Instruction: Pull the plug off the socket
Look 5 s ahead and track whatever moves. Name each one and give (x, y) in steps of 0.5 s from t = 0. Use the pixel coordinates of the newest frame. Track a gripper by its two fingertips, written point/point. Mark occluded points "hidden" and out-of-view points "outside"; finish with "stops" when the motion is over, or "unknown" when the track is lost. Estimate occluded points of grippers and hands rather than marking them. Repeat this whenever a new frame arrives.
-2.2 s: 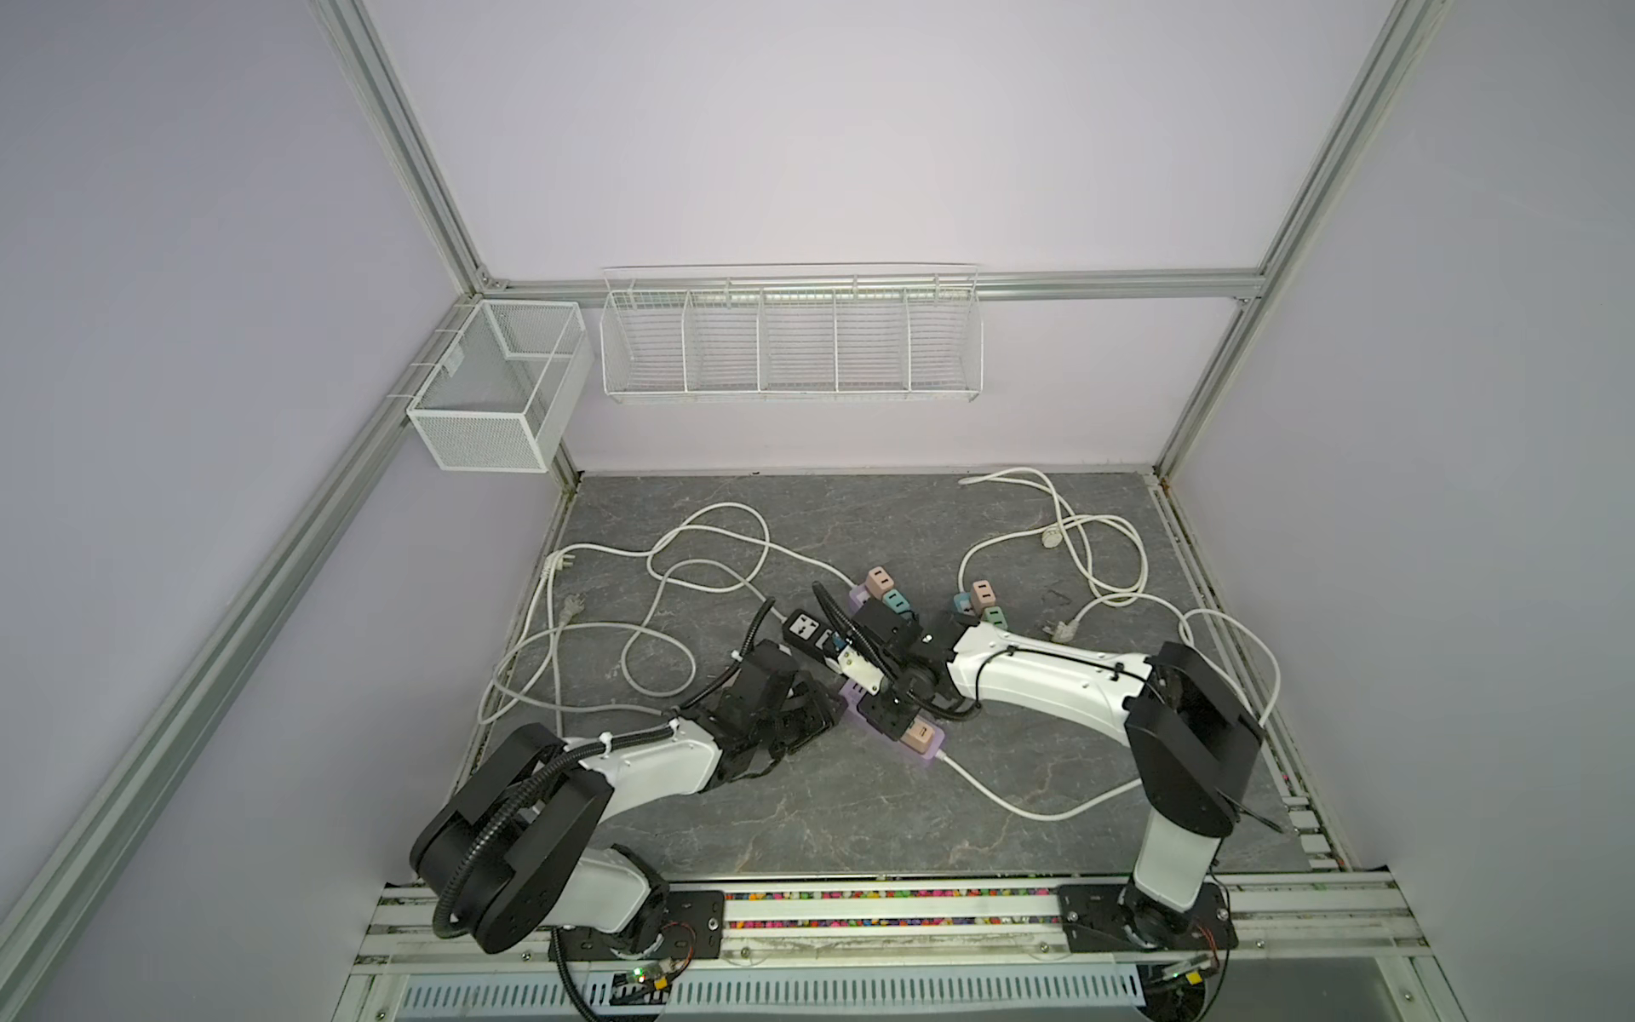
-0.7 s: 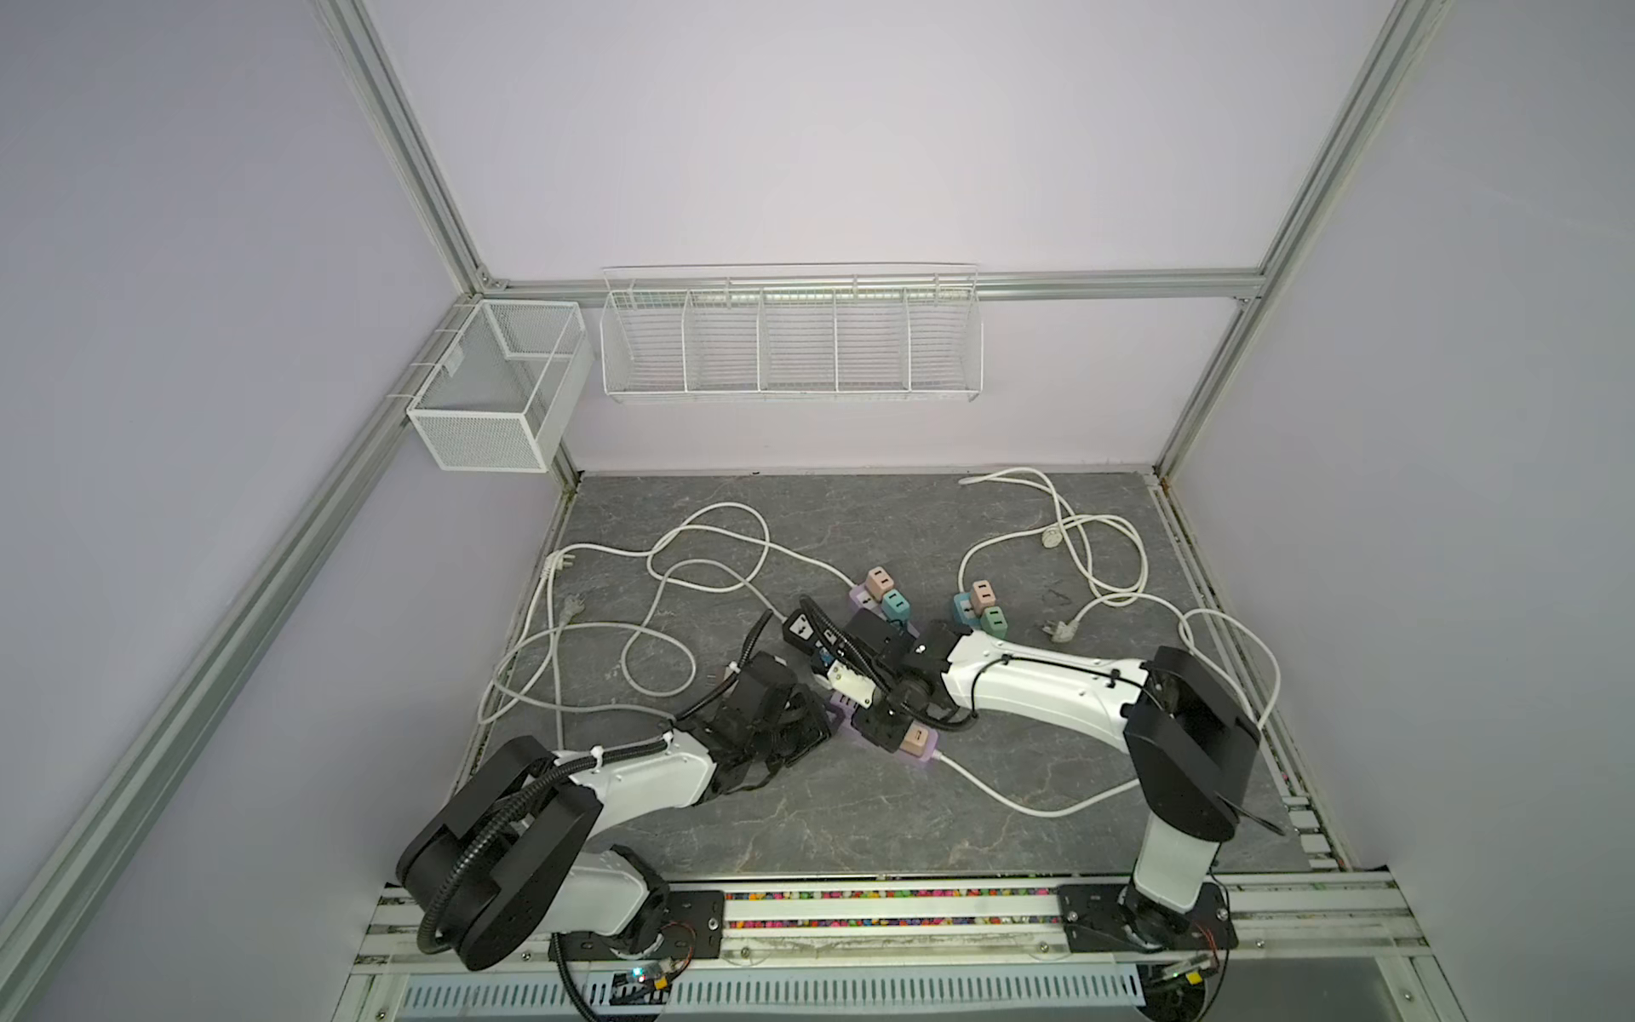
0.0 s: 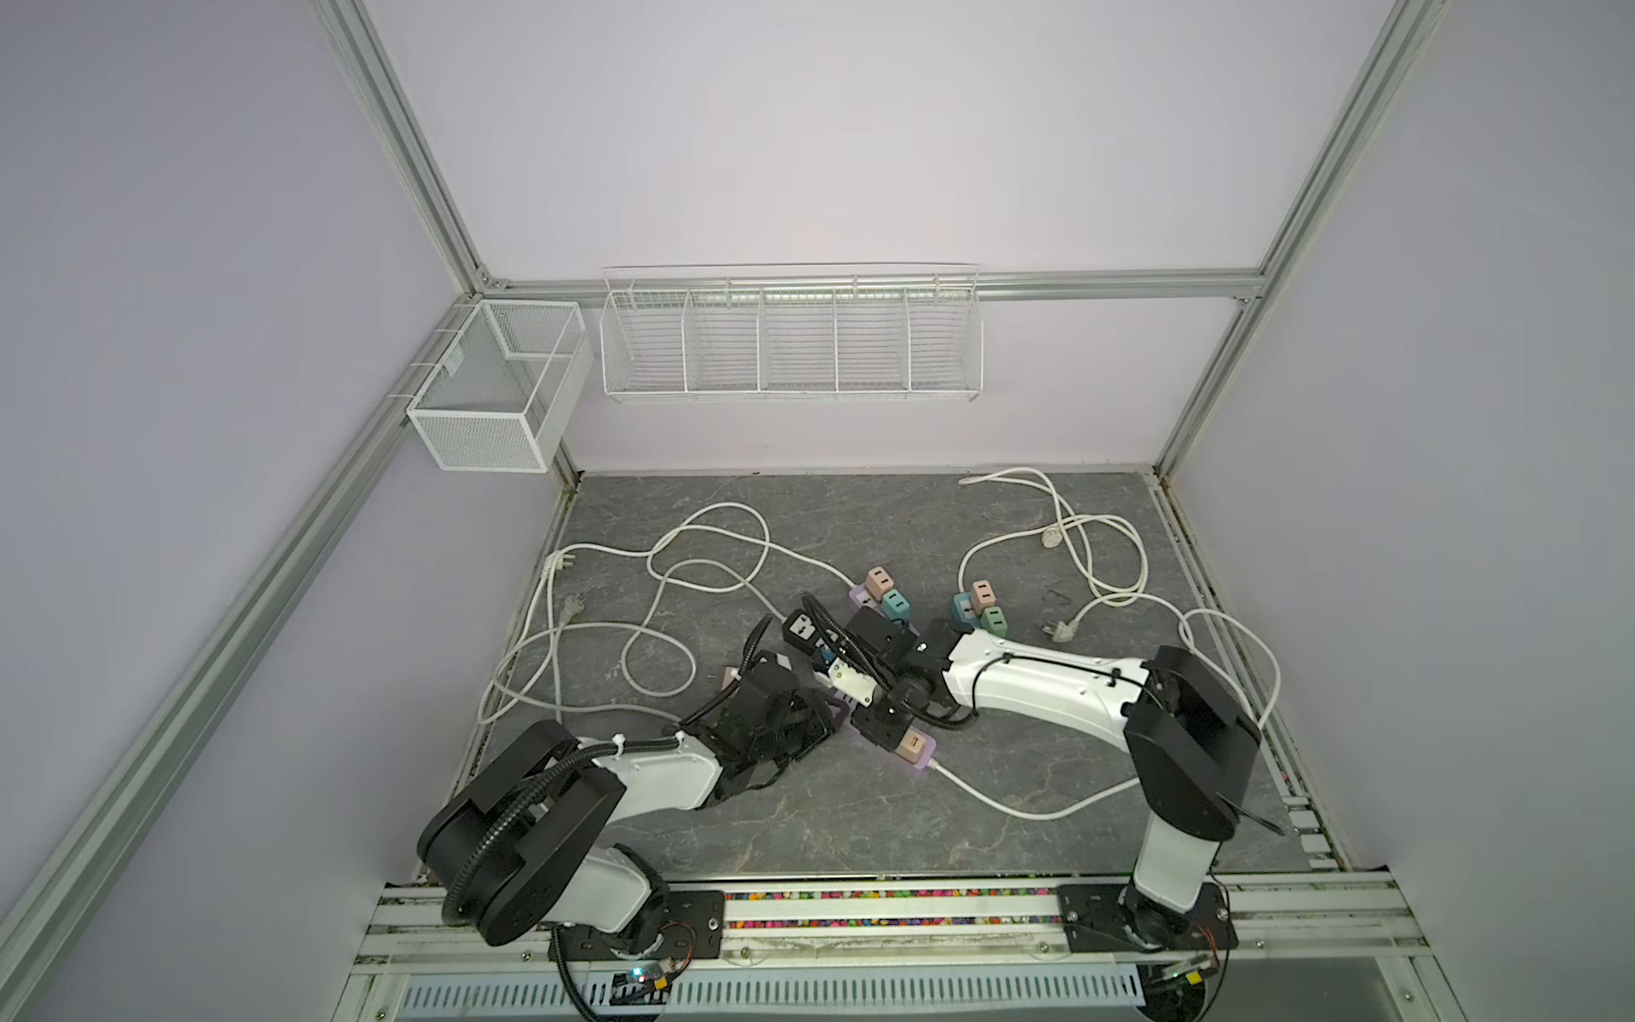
left gripper: (835, 703)/(846, 723) (838, 700)/(848, 721) (839, 699)/(849, 720) (840, 698)/(850, 719) (841, 698)/(851, 718) (841, 696)/(851, 717) (841, 694)/(851, 714) (823, 688)/(833, 711) (779, 678)/(789, 706) (741, 670)/(750, 704) (731, 673)/(739, 708)
right gripper: (858, 726)/(889, 749) (861, 723)/(892, 746) (862, 721)/(893, 744) (863, 719)/(894, 742) (863, 717)/(894, 740) (864, 711)/(894, 734) (872, 693)/(899, 716) (869, 675)/(894, 699) (838, 676)/(861, 704) (807, 678)/(830, 708) (786, 678)/(809, 703)

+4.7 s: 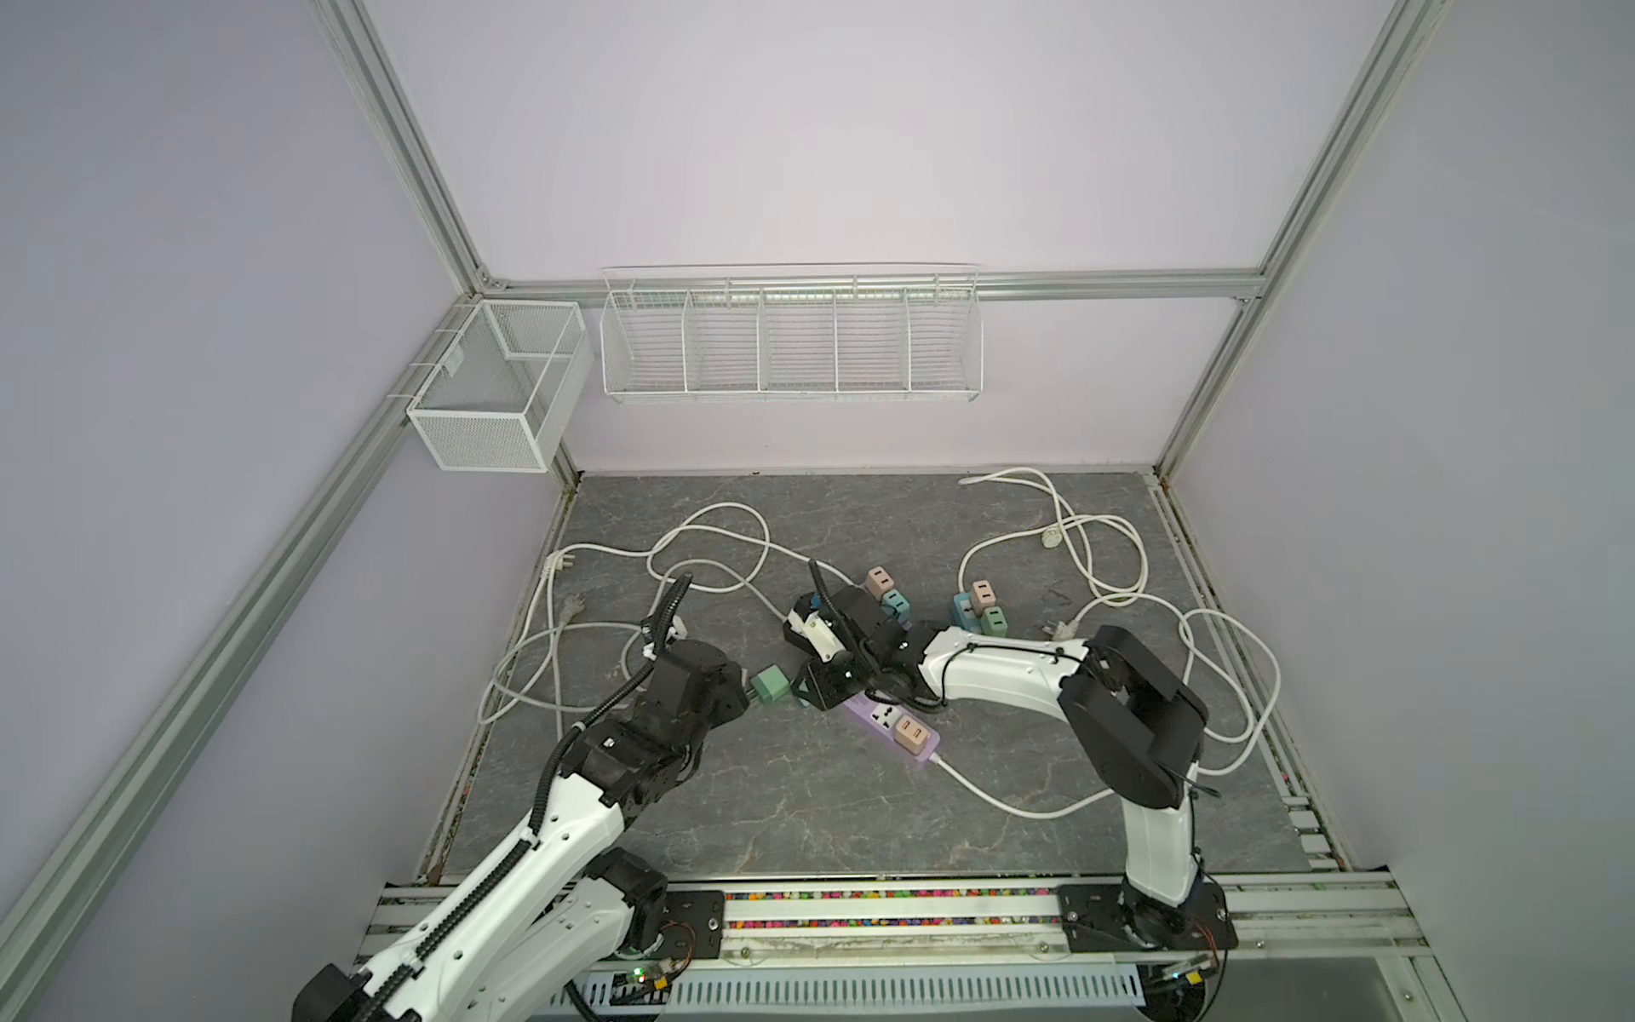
left gripper: (736, 672)/(743, 708) (728, 675)/(736, 708) (723, 675)/(733, 710) (727, 675)/(737, 708) (743, 664)/(754, 700) (769, 655)/(782, 690) (807, 678)/(822, 713) (835, 692)/(847, 726) stops
right gripper: (797, 680)/(820, 708) (779, 677)/(802, 700) (779, 680)/(802, 703) (775, 673)/(806, 700) (804, 631)/(836, 667) (880, 627)/(908, 662) (887, 688)/(918, 724) (891, 731)/(924, 762) stops

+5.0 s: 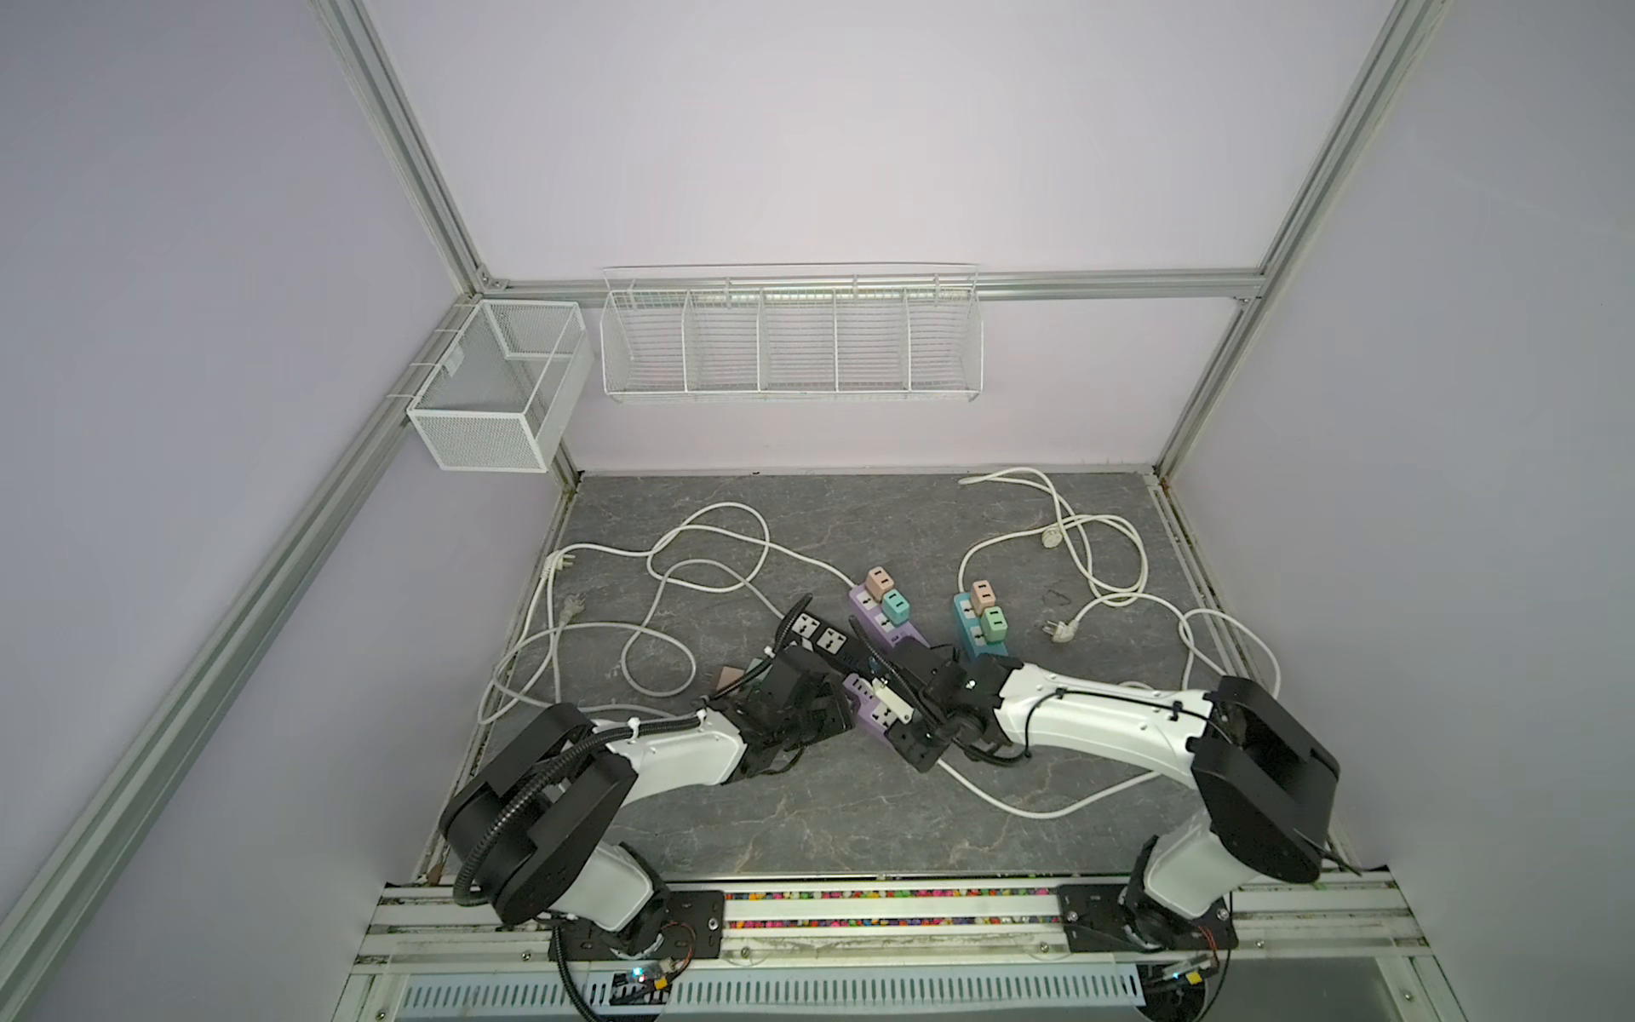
left gripper: (846, 698)/(853, 726) (848, 698)/(856, 723) (848, 698)/(856, 723) (848, 697)/(856, 722) (848, 696)/(856, 721) (848, 695)/(856, 721) (850, 695)/(857, 719) (847, 693)/(855, 717) (827, 683)/(836, 711) (794, 675)/(804, 708) (759, 676)/(767, 712)
right gripper: (892, 741)/(922, 769) (894, 746)/(922, 772) (898, 744)/(924, 770) (900, 742)/(926, 767) (902, 740)/(928, 764) (904, 738)/(930, 761) (904, 730)/(930, 753) (900, 722)/(926, 745) (877, 718)/(906, 743) (841, 722)/(872, 745) (800, 731)/(830, 752)

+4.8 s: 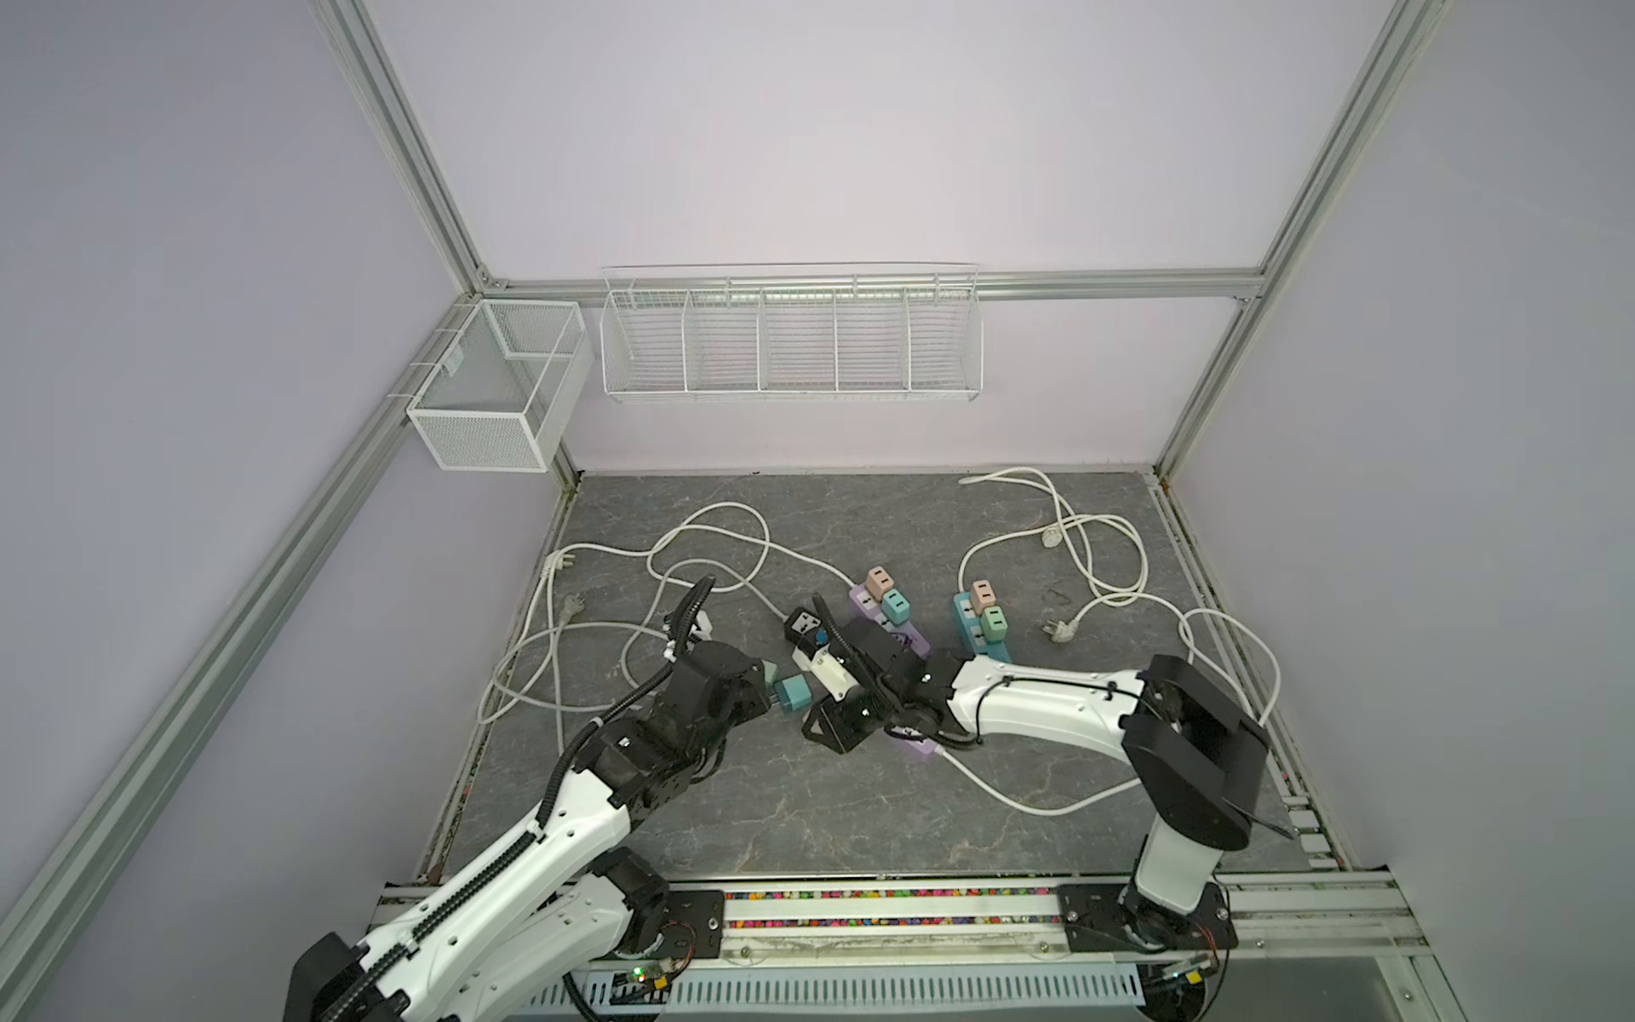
left gripper: (764, 672)/(772, 708) (753, 683)/(761, 719) (749, 689)/(758, 725) (750, 685)/(760, 721) (754, 669)/(761, 705) (773, 640)/(783, 675) (822, 605)/(832, 639) (841, 586)/(848, 616) stops
right gripper: (807, 731)/(838, 751) (789, 733)/(818, 753) (782, 735)/(810, 755) (780, 728)/(811, 752) (784, 695)/(818, 728) (850, 648)/(879, 683) (894, 624)/(920, 660) (890, 602)/(912, 636) (872, 584)/(892, 615) (860, 574)/(881, 603) (859, 574)/(880, 602)

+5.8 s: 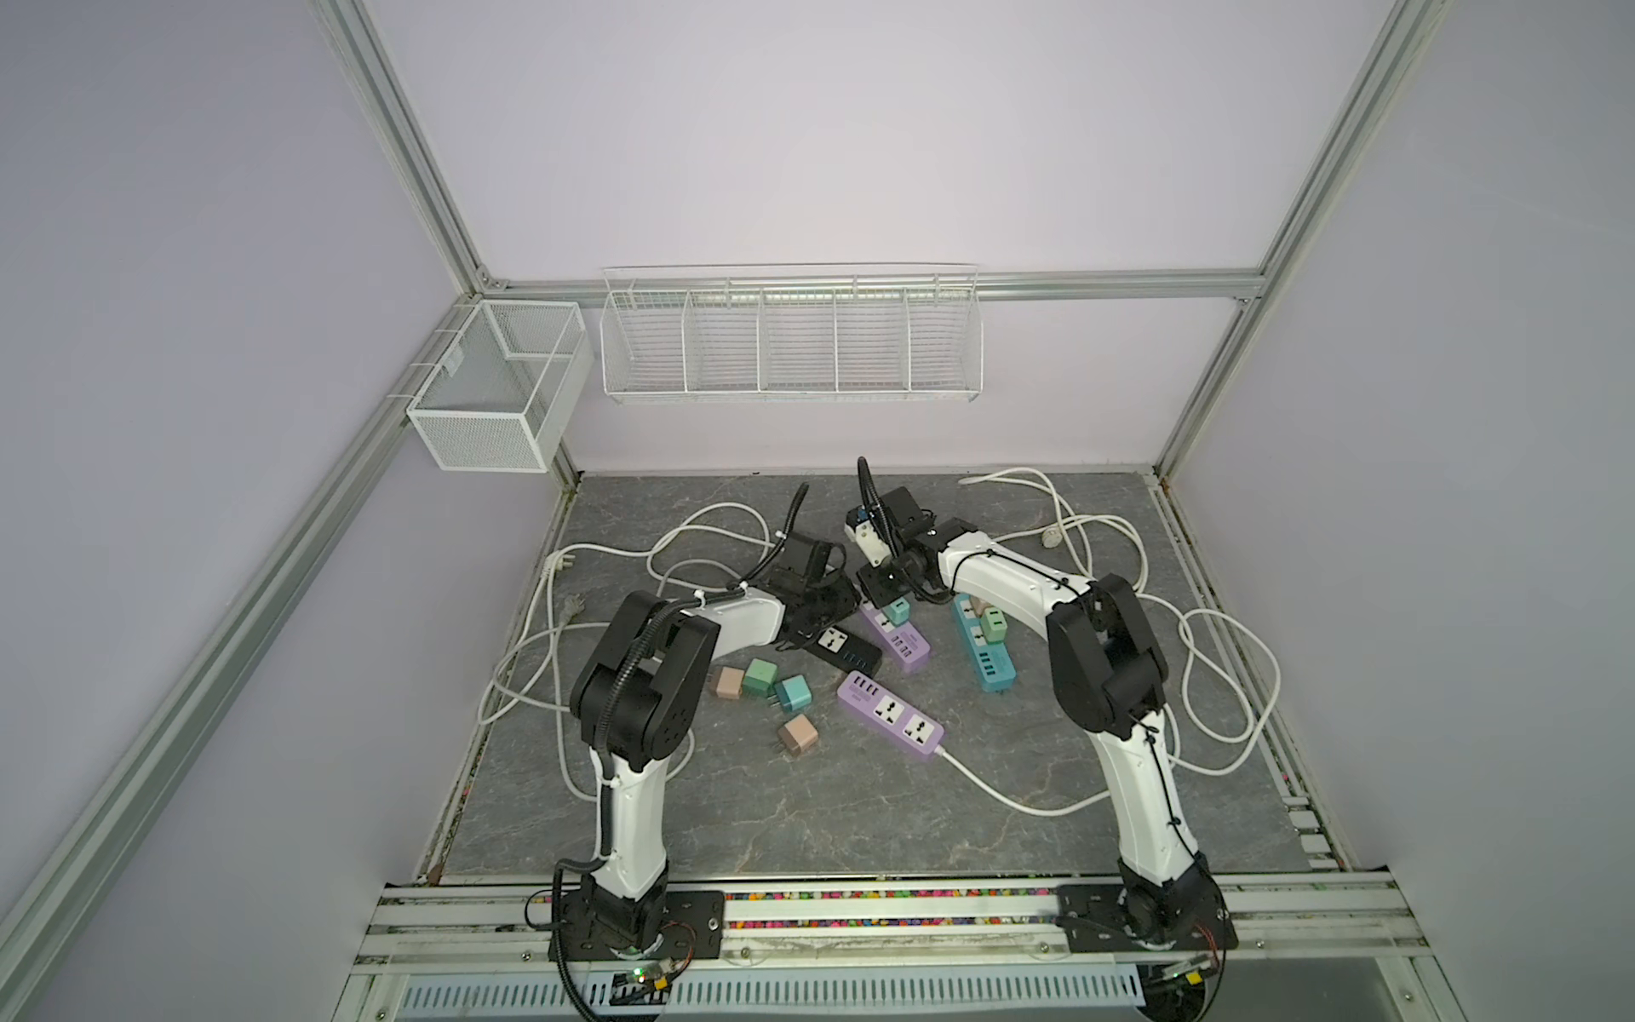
left gripper: (853, 588)/(858, 611) (853, 588)/(858, 611) (853, 589)/(858, 611) (853, 591)/(858, 611) (853, 593)/(858, 611) (853, 593)/(858, 611) (853, 592)/(858, 611) (849, 590)/(857, 613) (826, 582)/(831, 611) (798, 617)/(805, 648) (806, 644)/(813, 677)
right gripper: (861, 580)/(881, 606) (861, 582)/(881, 607) (861, 585)/(881, 608) (861, 585)/(881, 608) (861, 585)/(881, 608) (861, 579)/(881, 602) (870, 571)/(891, 596) (892, 564)/(913, 592) (897, 588)/(923, 616) (870, 637)/(898, 665) (854, 692)/(884, 716)

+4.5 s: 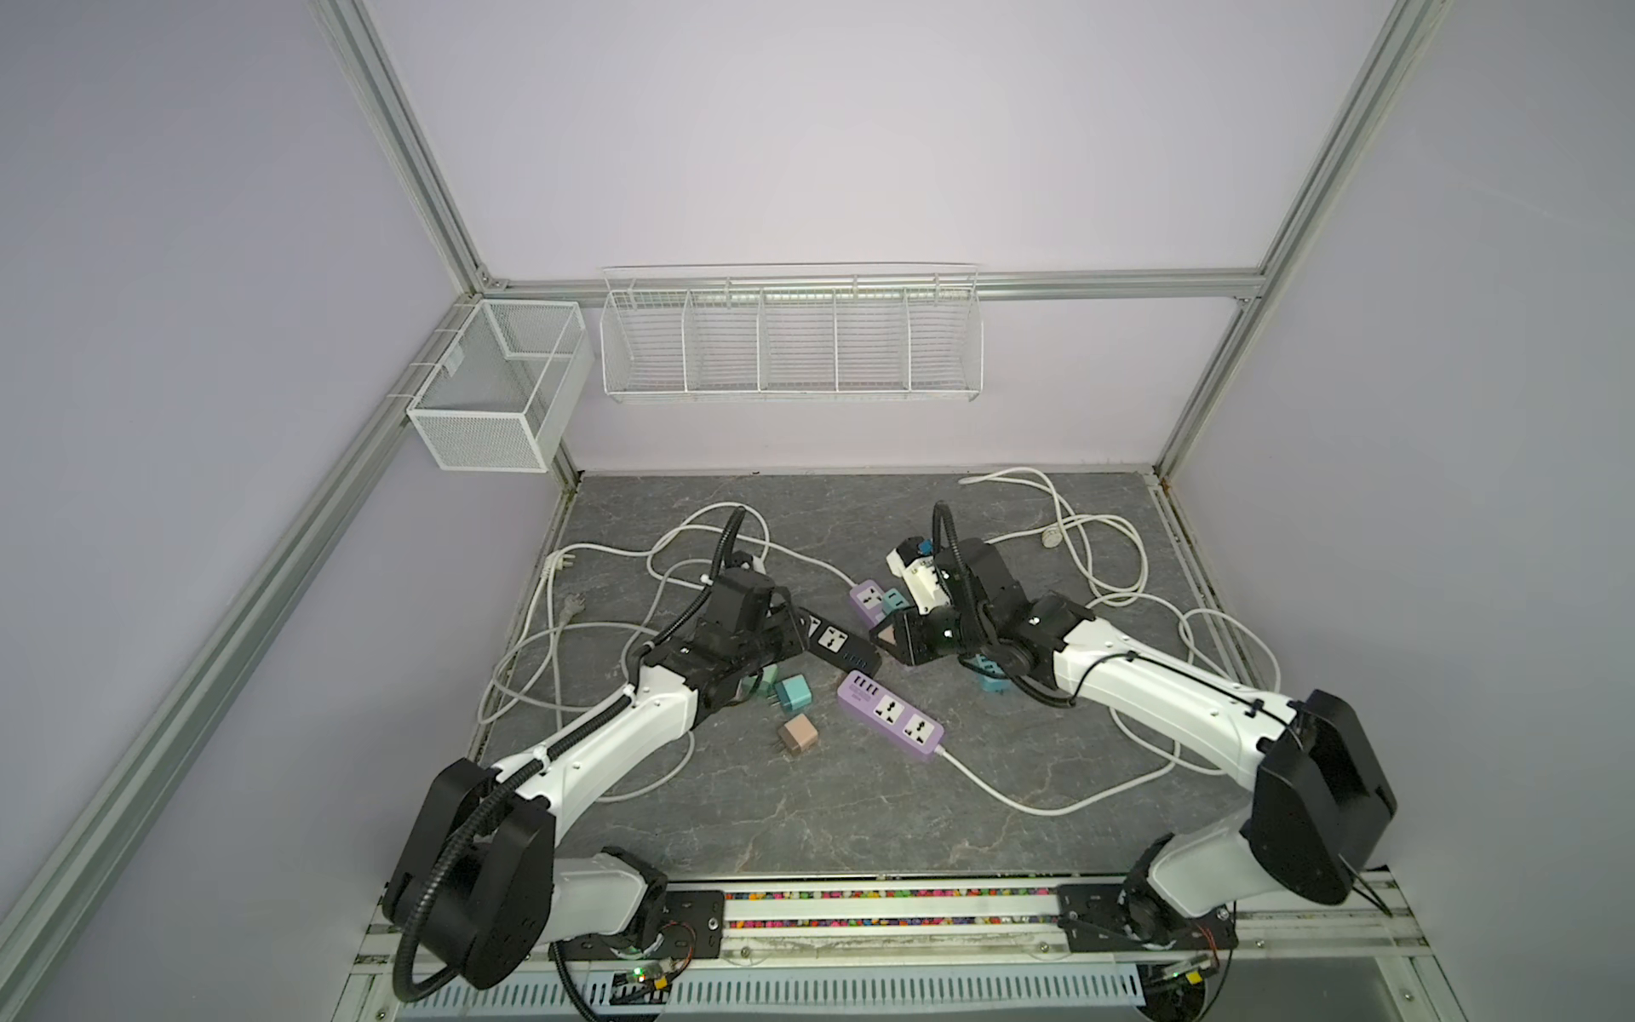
left gripper: (797, 616)/(805, 646) (805, 642)/(813, 675) (804, 660)/(809, 692) (800, 666)/(805, 697) (798, 669)/(803, 699) (797, 667)/(802, 698) (795, 653)/(802, 686) (813, 627)/(822, 659) (832, 607)/(841, 637) (843, 596)/(851, 626) (855, 585)/(861, 614)
right gripper: (871, 634)/(899, 662) (855, 688)/(885, 712) (839, 725)/(868, 746) (833, 734)/(861, 755) (829, 736)/(857, 756) (826, 733)/(860, 754) (836, 711)/(869, 740) (872, 658)/(901, 692) (892, 623)/(917, 658) (888, 613)/(911, 646) (883, 603)/(905, 634)

